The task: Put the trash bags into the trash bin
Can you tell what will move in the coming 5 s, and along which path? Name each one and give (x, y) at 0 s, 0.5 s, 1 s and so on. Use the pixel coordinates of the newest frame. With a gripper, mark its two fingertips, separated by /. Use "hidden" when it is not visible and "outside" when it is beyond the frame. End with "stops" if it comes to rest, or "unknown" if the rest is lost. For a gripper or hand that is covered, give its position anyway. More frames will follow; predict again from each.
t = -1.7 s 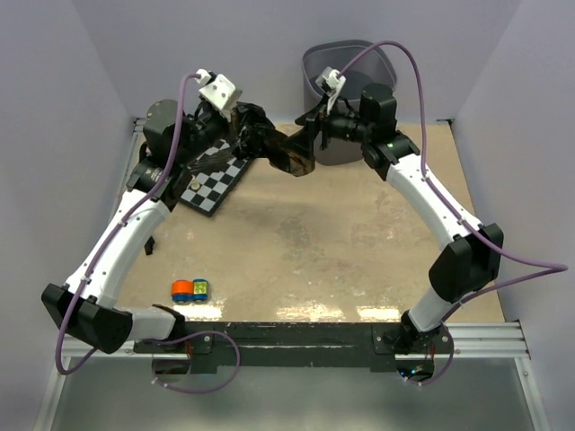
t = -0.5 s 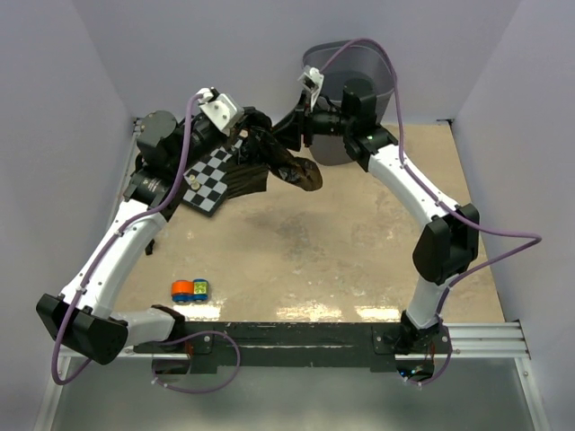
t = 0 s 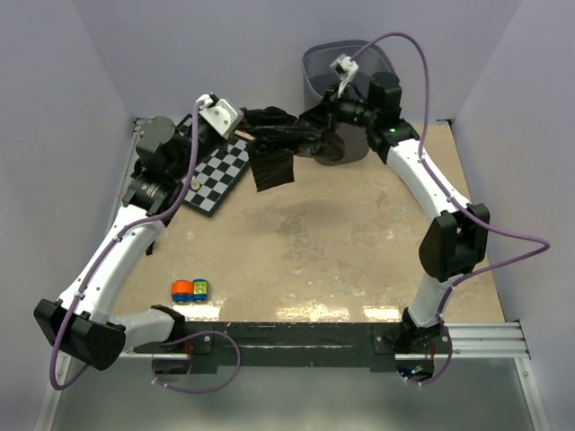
black trash bag: (284, 142) (257, 163) (262, 162) (258, 168) (248, 172) (279, 155) (293, 143) (298, 145) stops
robot's left gripper: (246, 109)/(246, 109) (245, 116)/(245, 116) (249, 115)/(249, 115) (249, 113)/(249, 113) (247, 108)/(247, 108) (244, 126)/(244, 126) (249, 108)/(262, 130) (271, 118)/(275, 139) (281, 123)/(281, 123) (280, 117)/(280, 117) (275, 131)/(275, 131)
robot's right gripper: (300, 116)/(300, 116) (320, 107)/(328, 100) (264, 148)/(271, 132) (252, 150)/(252, 136) (256, 146)/(256, 146) (298, 114)/(298, 114) (308, 108)/(308, 108) (300, 110)/(300, 110) (297, 117)/(304, 108) (300, 133)/(308, 125) (318, 112)/(318, 112)

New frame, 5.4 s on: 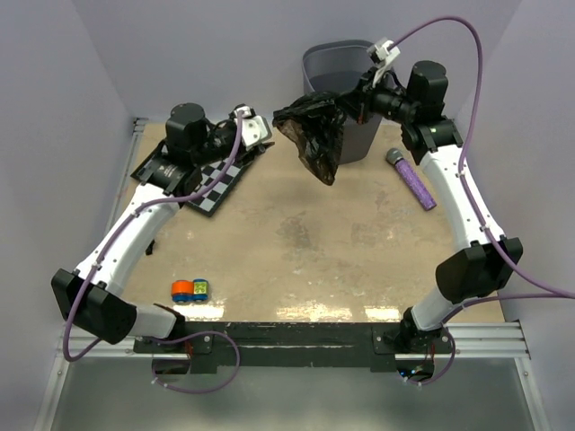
black trash bag: (315, 132) (305, 136) (290, 138) (287, 140) (277, 140) (266, 133) (264, 136) (266, 144) (260, 144) stops
robot's left gripper: (265, 121)/(274, 142) (286, 102)/(292, 125) (291, 108)/(293, 115) (288, 115)/(288, 115) (278, 108)/(278, 108) (267, 101)/(267, 101) (258, 100)/(258, 100) (246, 115)/(256, 128) (252, 102)/(258, 114) (261, 104)/(265, 117) (251, 107)/(251, 107)
robot's right gripper: (332, 100)/(332, 100) (320, 104)/(320, 104) (314, 109)/(314, 109) (304, 124)/(318, 109) (289, 134)/(305, 118) (284, 124)/(306, 113) (283, 119)/(284, 118) (276, 113)/(276, 113) (276, 120)/(276, 120) (276, 124)/(276, 124) (285, 145)/(285, 145)

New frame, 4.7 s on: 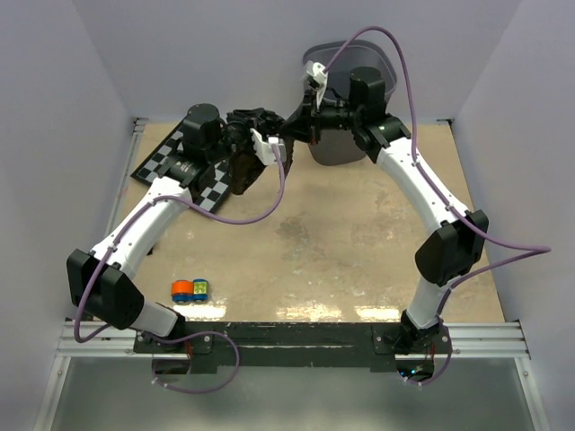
black trash bag: (255, 148) (259, 147) (273, 136) (260, 138) (232, 148) (224, 149) (224, 133) (223, 91) (235, 63) (285, 76) (298, 97)
grey mesh trash bin: (347, 101) (347, 101) (347, 101) (347, 101) (347, 101) (339, 107) (325, 127) (317, 158) (318, 164) stops
robot's left gripper: (263, 110)/(264, 116) (244, 101)/(244, 101) (234, 102)/(234, 102) (216, 82)/(216, 82) (219, 89)/(219, 89) (220, 98)/(220, 98) (210, 77)/(210, 77) outside outside outside (290, 3)/(290, 3)
robot's right gripper: (276, 131)/(276, 131) (294, 147)/(294, 147) (320, 120)/(320, 120) (322, 117)/(332, 104) (332, 100)/(345, 72) (335, 115)/(339, 103) (300, 147)/(300, 147) (293, 171)/(294, 148) (354, 76)/(378, 50) (363, 81)/(391, 53) (347, 99)/(370, 76)

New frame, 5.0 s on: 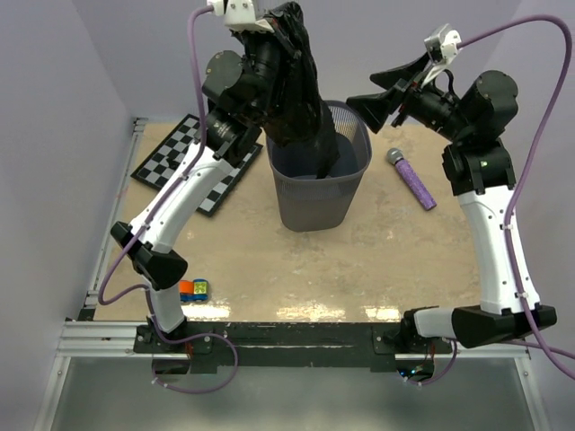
black trash bag: (298, 97) (300, 123) (299, 122) (294, 116) (289, 114) (278, 122) (275, 123) (275, 120) (286, 125) (315, 130) (316, 131)
robot's left gripper: (290, 4)/(290, 4) (292, 63)/(292, 63) (283, 51)/(283, 51) (279, 52)/(279, 52) (262, 64)/(262, 64) (265, 70)/(265, 70) (261, 68)/(261, 68) (256, 84)/(266, 84) (254, 102)/(270, 107) (264, 103)/(273, 111) (271, 105)/(284, 120)
robot's right gripper: (347, 98)/(370, 76) (322, 110)/(350, 91) (293, 119)/(322, 101) (290, 105)/(320, 93) (336, 90)/(344, 86) (299, 108)/(328, 88) (293, 121)/(316, 105) (319, 107)/(319, 107) (343, 95)/(343, 95) (348, 92)/(348, 92) (343, 84)/(343, 84)

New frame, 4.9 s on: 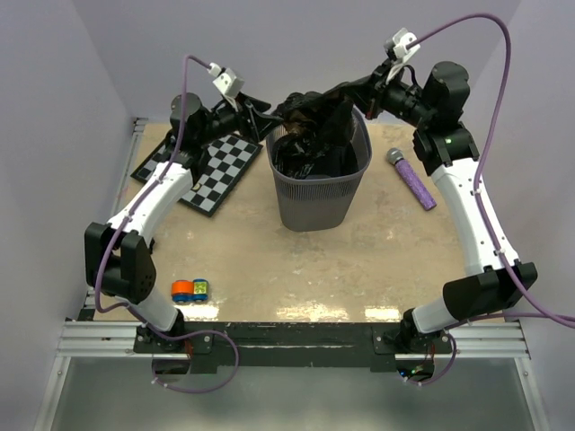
black trash bag: (316, 131) (318, 128) (325, 127) (329, 118) (330, 108) (331, 123) (326, 125) (321, 126) (316, 127) (312, 131) (308, 133)
grey mesh trash bin: (318, 164) (318, 164) (318, 164) (318, 164) (318, 164) (317, 166) (313, 170) (310, 175) (305, 182) stops
robot's left gripper: (270, 106)/(282, 119) (273, 93)/(288, 112) (301, 103)/(305, 111) (293, 67)/(293, 67) (305, 76)/(305, 76) (306, 88)/(306, 88) (295, 97)/(295, 97) (278, 105)/(278, 105) (261, 129)/(261, 129) (256, 113)/(256, 113) (255, 116)/(255, 116)
robot's right gripper: (342, 87)/(342, 87) (344, 81)/(344, 81) (354, 82)/(354, 82) (384, 81)/(384, 81) (382, 96)/(382, 96) (374, 135)/(374, 135) (370, 138)/(370, 138) (363, 137)/(363, 137) (366, 145)/(375, 144) (335, 122)/(346, 92) (324, 141)/(327, 119)

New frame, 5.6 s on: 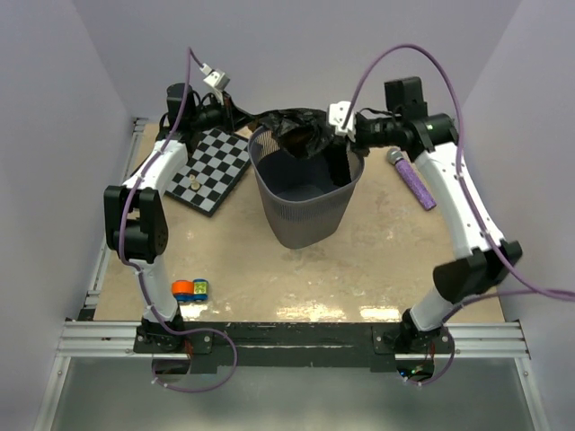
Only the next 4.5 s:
black trash bag: (304, 135) (296, 145) (295, 147) (293, 150) (293, 151) (289, 155) (281, 166) (281, 174) (281, 181) (281, 186)
grey mesh trash bin: (305, 182) (301, 183) (298, 186) (295, 189) (295, 189) (297, 189) (299, 187) stops
robot's left gripper: (254, 118)/(254, 118) (253, 121)/(253, 121) (250, 122)/(250, 122) (210, 91)/(224, 111) (261, 142)/(256, 168) (272, 169)/(272, 169) (249, 203)/(249, 203) (256, 217)/(256, 217) (238, 205)/(237, 223) (210, 140)/(220, 166)
robot's right gripper: (328, 144)/(328, 144) (338, 195)/(338, 195) (343, 193)/(343, 193) (333, 170)/(333, 170) (331, 165)/(331, 165) (332, 165)/(332, 165) (334, 204)/(334, 204) (337, 221)/(337, 221) (342, 228)/(344, 214) (346, 176)/(356, 153)

